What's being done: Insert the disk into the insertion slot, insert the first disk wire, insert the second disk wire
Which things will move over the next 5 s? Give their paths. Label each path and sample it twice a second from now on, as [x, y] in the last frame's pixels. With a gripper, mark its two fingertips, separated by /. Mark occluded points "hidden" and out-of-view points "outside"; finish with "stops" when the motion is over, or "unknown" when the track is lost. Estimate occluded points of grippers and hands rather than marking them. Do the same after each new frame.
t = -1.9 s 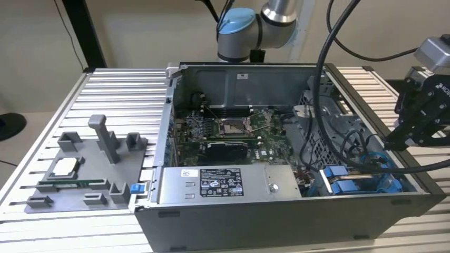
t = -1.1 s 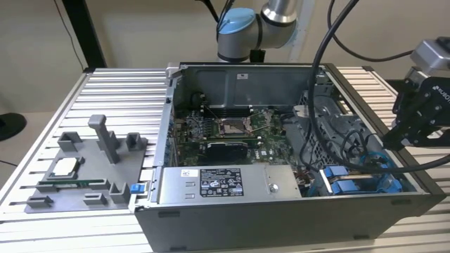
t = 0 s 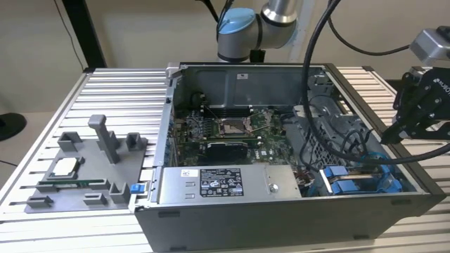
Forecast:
black disk cable: [366, 140] [361, 138] [356, 137] [349, 138] [345, 139] [344, 140] [343, 141] [343, 143] stops
gripper: [389, 137]/[389, 137] [385, 134]/[385, 134] [374, 133]/[374, 133] [367, 134]/[367, 134] [364, 136]/[364, 136] [363, 137]/[363, 137] [362, 138]/[362, 138] [363, 141]/[363, 141] [363, 144]/[363, 144] [363, 146]/[363, 146] [364, 148]/[364, 148]

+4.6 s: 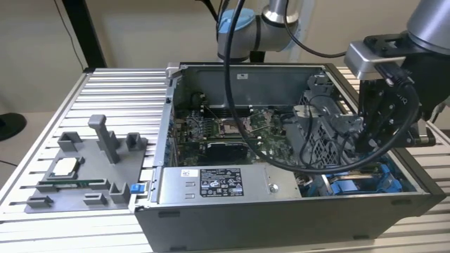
gripper: [363, 146]/[363, 146] [364, 148]/[364, 148] [362, 152]/[362, 152] [361, 155]/[361, 155] [362, 157]/[362, 157] [363, 159]/[363, 159] stops

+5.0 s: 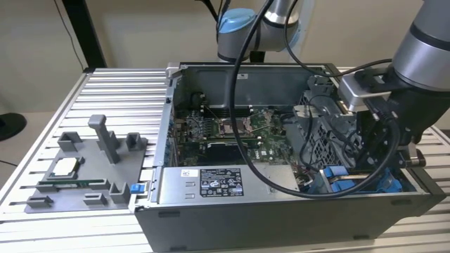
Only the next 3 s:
gripper: [363, 162]/[363, 162] [363, 162]/[363, 162] [362, 163]/[362, 163] [361, 165]/[361, 165] [354, 139]/[379, 181] [360, 130]/[387, 172] [363, 124]/[392, 167]

